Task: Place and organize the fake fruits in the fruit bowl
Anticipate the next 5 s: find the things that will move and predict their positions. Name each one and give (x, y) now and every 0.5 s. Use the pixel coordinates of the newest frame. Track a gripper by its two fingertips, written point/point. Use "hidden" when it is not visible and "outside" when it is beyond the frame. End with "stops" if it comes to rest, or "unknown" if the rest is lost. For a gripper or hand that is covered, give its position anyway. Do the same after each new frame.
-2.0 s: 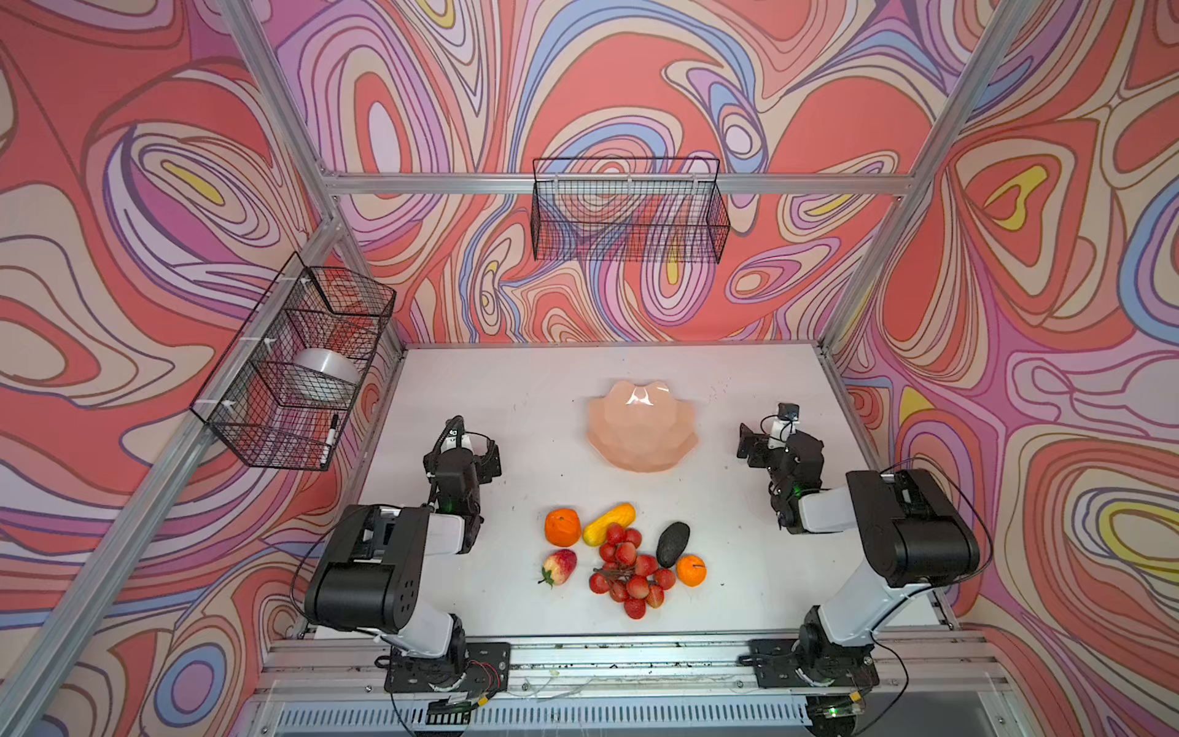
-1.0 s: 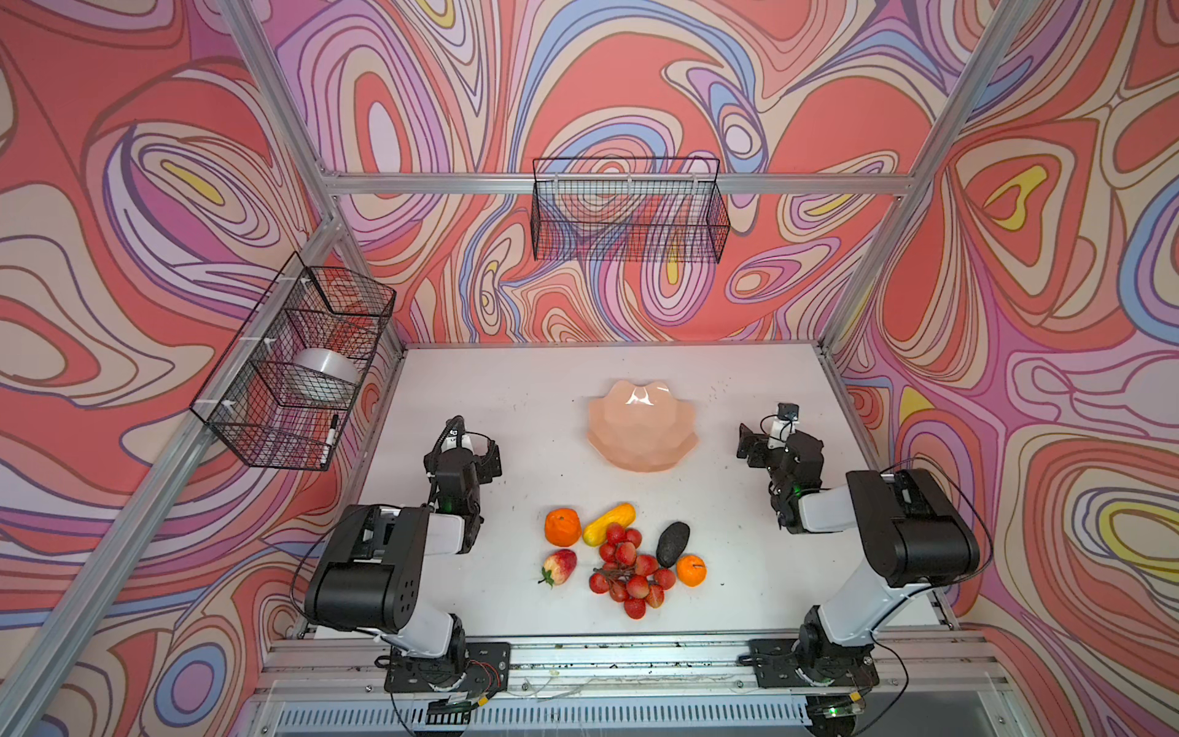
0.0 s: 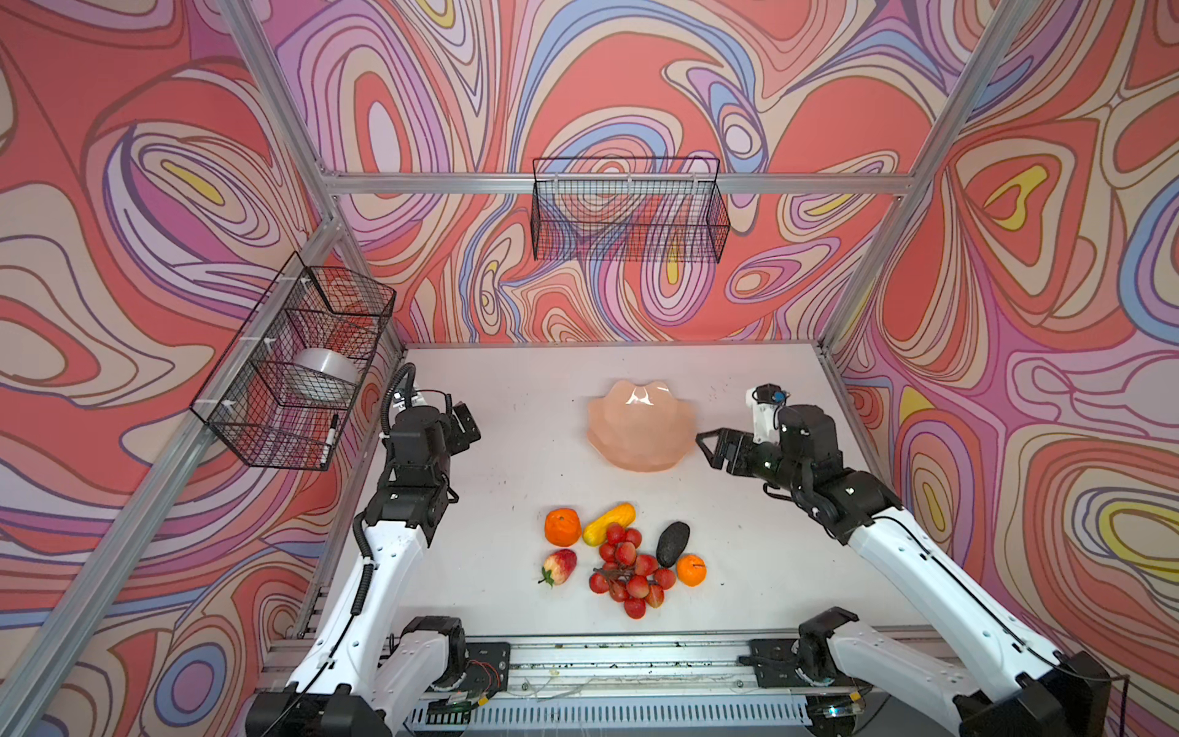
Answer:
small orange tangerine: (691, 569) (691, 569) (692, 571) (707, 571) hidden hidden (636, 426) stops
robot's left gripper: (411, 425)/(460, 406) (412, 425)/(461, 406) (413, 426)/(461, 406) (413, 426)/(461, 406) (414, 427)/(462, 407) (419, 428)/(466, 408) (418, 428)/(464, 408) (460, 435)/(500, 424) (519, 516)/(560, 514) (533, 522)/(575, 519) (546, 520)/(572, 519)
robot's right gripper: (698, 438)/(730, 443) (683, 552)/(719, 551) (674, 564)/(708, 563) (705, 551)/(727, 552) (667, 423)/(688, 423) (626, 415)/(644, 411) (618, 422)/(648, 415) (658, 399)/(701, 402) (697, 449)/(740, 459) stops

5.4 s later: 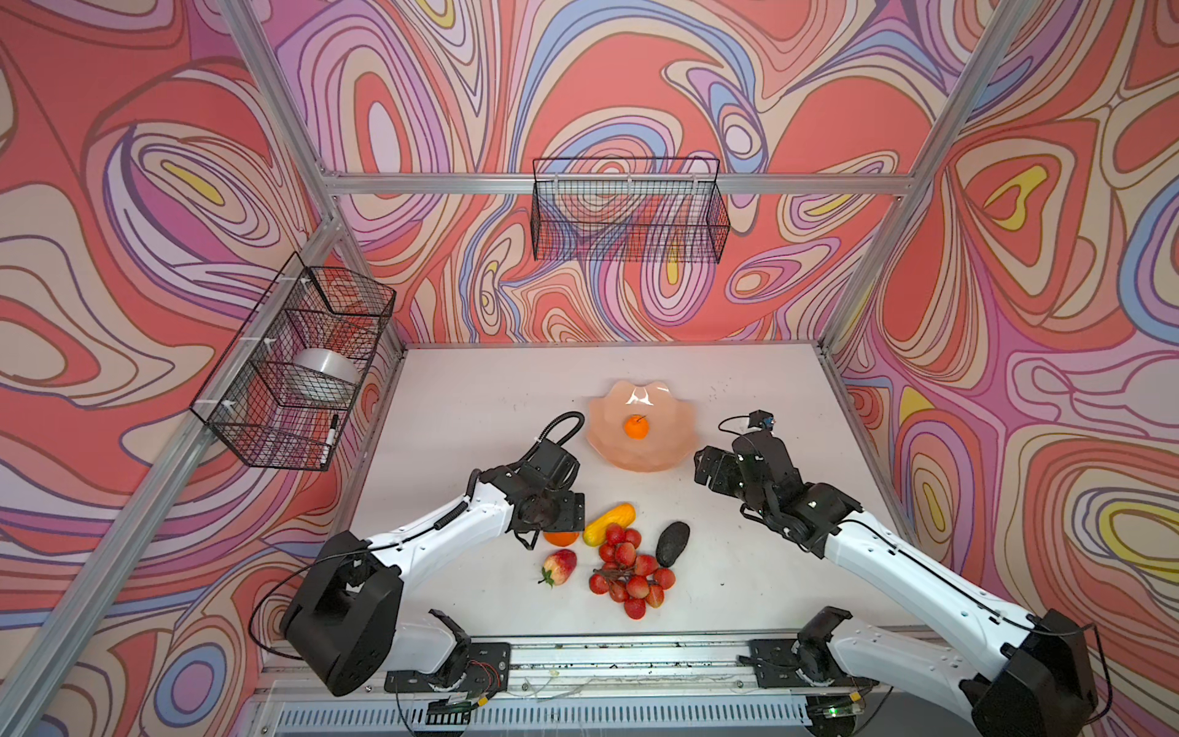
large orange: (562, 527) (567, 512) (595, 469) (623, 426) stops
dark avocado: (672, 542) (672, 542) (672, 542) (672, 542) (672, 542) (672, 542) hidden hidden hidden hidden (650, 435)
robot's left gripper: (543, 520)/(582, 518) (544, 497)/(570, 498) (589, 412)/(613, 414) (613, 422)/(636, 424) (603, 428)/(636, 430) (581, 395)/(620, 395) (517, 432)/(558, 422) (527, 437)/(566, 432) (547, 458)/(582, 458) (554, 494)/(588, 492) (580, 511)/(614, 519)
robot's right gripper: (696, 455)/(739, 466) (700, 456)/(742, 468) (707, 460)/(751, 471) (716, 464)/(761, 475) (713, 469)/(757, 479) (664, 509)/(702, 514) (655, 540)/(679, 545) (663, 482)/(684, 486) (661, 422)/(680, 425) (644, 422)/(672, 427) (673, 381)/(705, 393)

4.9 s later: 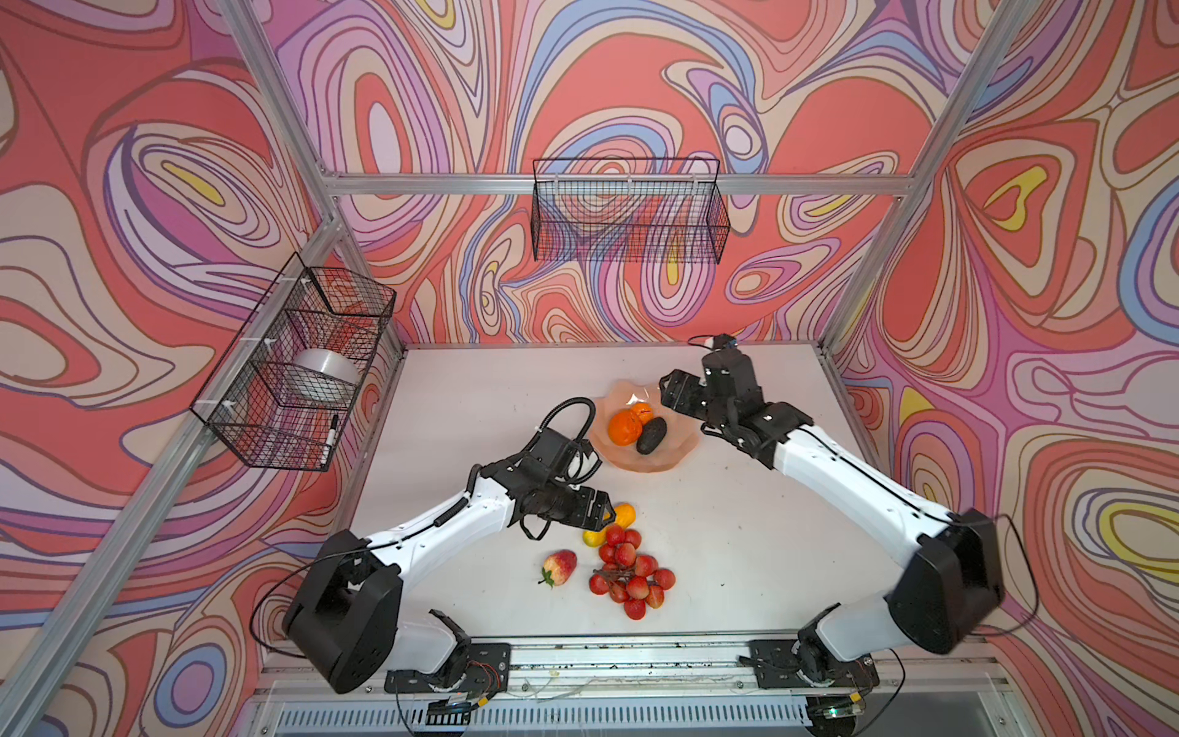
long yellow fruit: (608, 523) (608, 523) (600, 522) (608, 482) (627, 431) (637, 439) (645, 447) stops
robot's left gripper: (578, 511)/(612, 517) (589, 515)/(622, 523) (600, 512)/(621, 517) (596, 468)/(612, 475) (641, 408)/(655, 418) (651, 425)/(666, 439) (645, 413)/(672, 433) (511, 370)/(559, 370) (440, 449)/(481, 424) (453, 445)/(486, 419) (453, 442)/(486, 417)
robot's right gripper: (661, 381)/(693, 392) (713, 440)/(745, 458) (725, 441)/(758, 460) (728, 444)/(760, 464) (742, 451)/(774, 471) (752, 458)/(785, 479) (752, 461)/(786, 481) (677, 471)/(712, 476) (553, 554)/(579, 519) (554, 582)/(558, 535) (552, 590)/(552, 551)

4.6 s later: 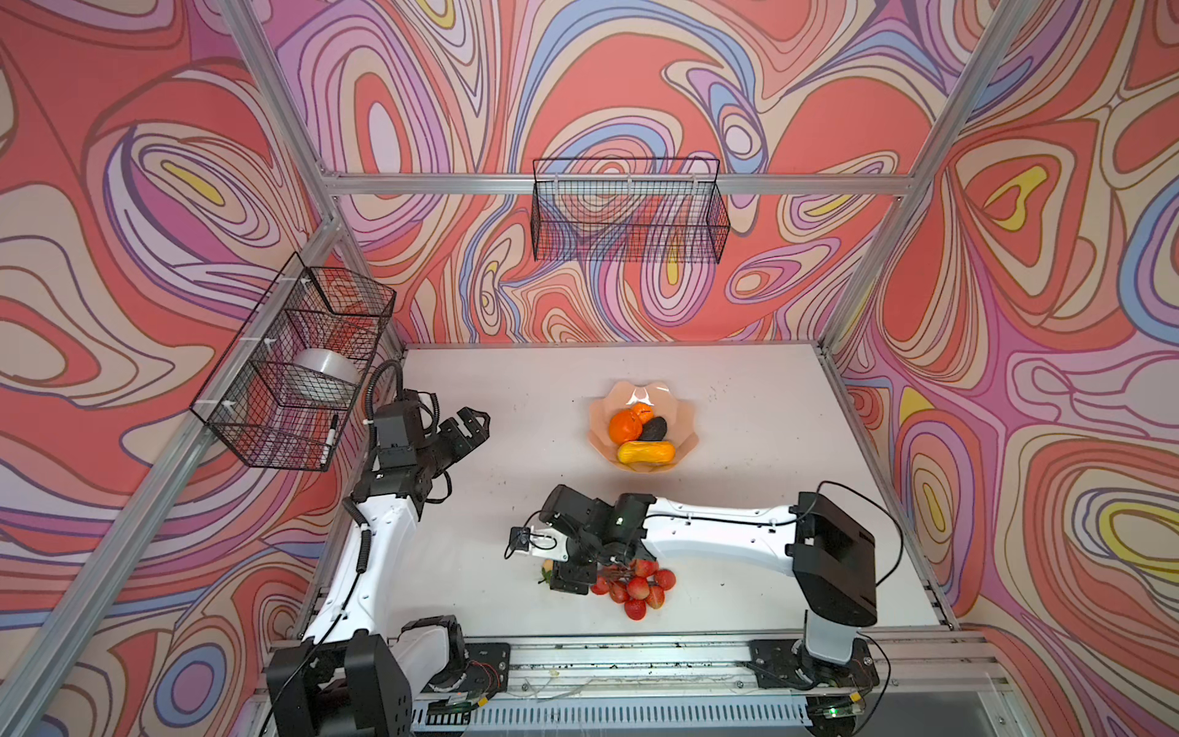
red and yellow strawberry: (558, 567) (558, 567) (568, 506) hidden (676, 426) stops
bunch of red grapes: (630, 571) (630, 571) (630, 571) (630, 571) (630, 571) (630, 571) (630, 571) (630, 571) (630, 571) (630, 572) (633, 545)
robot's left gripper: (454, 444)/(487, 418) (453, 442)/(486, 417) (452, 442)/(485, 417) (459, 440)/(488, 417) (472, 439)/(500, 419) (516, 473)/(546, 465) (550, 524)/(581, 527) (573, 560)/(607, 570) (588, 557)/(617, 564) (608, 563)/(614, 564) (625, 533)/(626, 533)
robot's right gripper: (553, 585)/(556, 539) (549, 589)/(550, 552) (541, 554)/(546, 534) (619, 403)/(636, 398) (658, 416)/(675, 415) (661, 414)/(683, 416) (675, 383)/(708, 388) (705, 402)/(742, 412) (722, 413)/(762, 425) (729, 421)/(772, 433) (735, 423)/(780, 435)

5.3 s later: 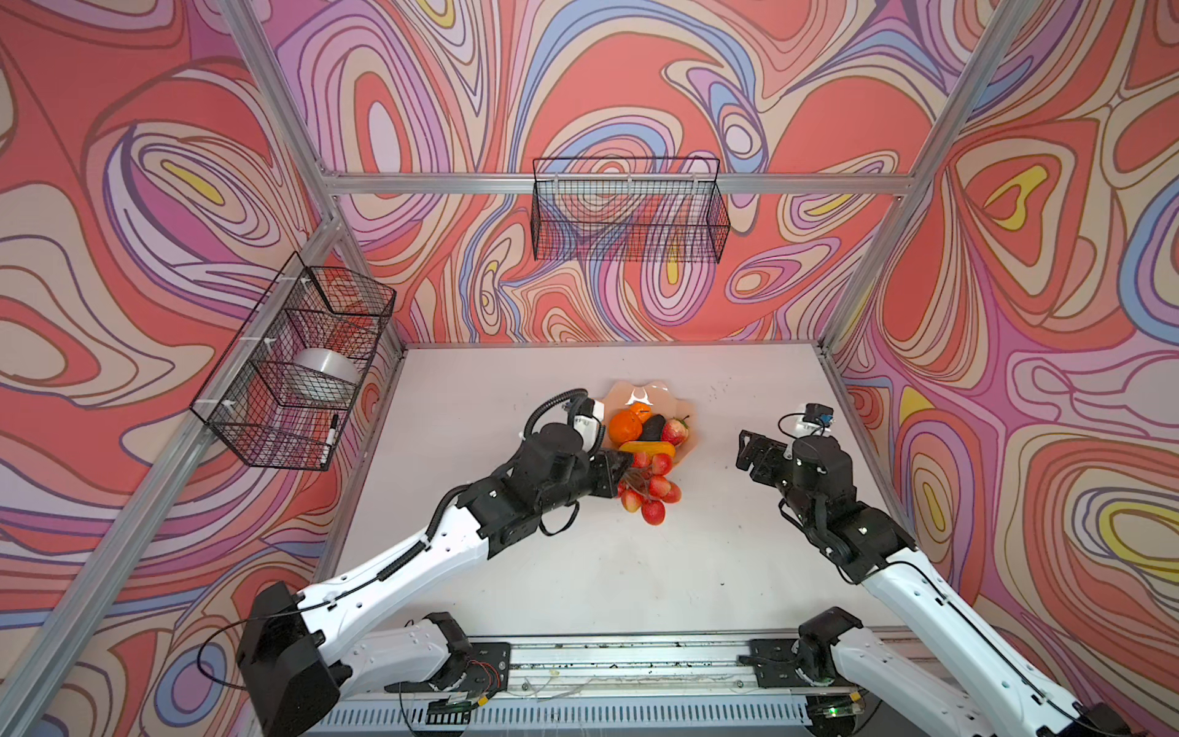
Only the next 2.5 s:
bunch of red grapes: (639, 485) (658, 432) (651, 431) stops
robot's left gripper: (630, 458)/(631, 458) (638, 399)/(639, 399) (635, 390)/(643, 390) (593, 374)/(631, 375) (483, 407)/(530, 409) (446, 449)/(492, 448)

